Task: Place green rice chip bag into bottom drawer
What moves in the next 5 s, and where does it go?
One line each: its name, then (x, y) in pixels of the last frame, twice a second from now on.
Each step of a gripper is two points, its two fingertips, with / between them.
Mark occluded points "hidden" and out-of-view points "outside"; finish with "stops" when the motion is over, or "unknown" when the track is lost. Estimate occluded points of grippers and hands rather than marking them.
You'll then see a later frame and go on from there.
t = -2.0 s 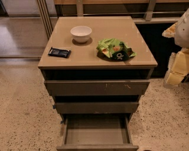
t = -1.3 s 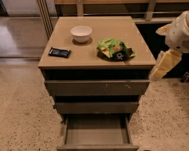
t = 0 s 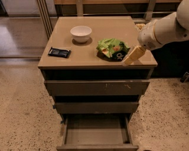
green rice chip bag: (115, 50) (115, 50) (115, 50) (115, 49) (113, 50) (113, 52) (113, 57) (112, 63) (112, 69) (112, 79) (114, 96)
robot gripper with yellow fingers: (123, 64)/(136, 26) (121, 67)/(136, 31) (120, 63)/(132, 37) (121, 56)/(127, 44) (123, 51)/(125, 47) (123, 52)/(125, 48) (125, 54)/(127, 49) (126, 57)/(128, 53) (125, 64)/(126, 59) (124, 73)/(125, 69) (124, 91)/(126, 86)

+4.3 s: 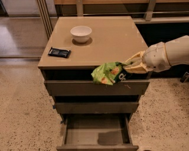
green rice chip bag: (111, 73) (113, 90) (115, 108) (114, 121) (109, 127) (103, 132) (101, 134) (101, 133) (101, 131) (101, 130) (102, 131)
robot gripper with yellow fingers: (123, 68)/(125, 63) (124, 85)/(125, 80) (124, 102)/(126, 98) (122, 116)/(124, 111) (116, 122)/(117, 118) (110, 128)/(111, 124) (107, 130)/(108, 126) (107, 130)/(107, 125) (106, 128)/(107, 124) (106, 128)/(107, 124) (107, 130)/(108, 126)

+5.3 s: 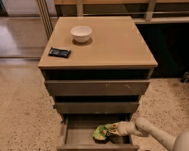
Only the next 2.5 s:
robot gripper with yellow fingers: (108, 131)/(108, 127) (109, 132)/(109, 128) (109, 133)/(109, 129) (109, 133)/(109, 129) (110, 139)/(110, 124) (112, 145)/(111, 119)

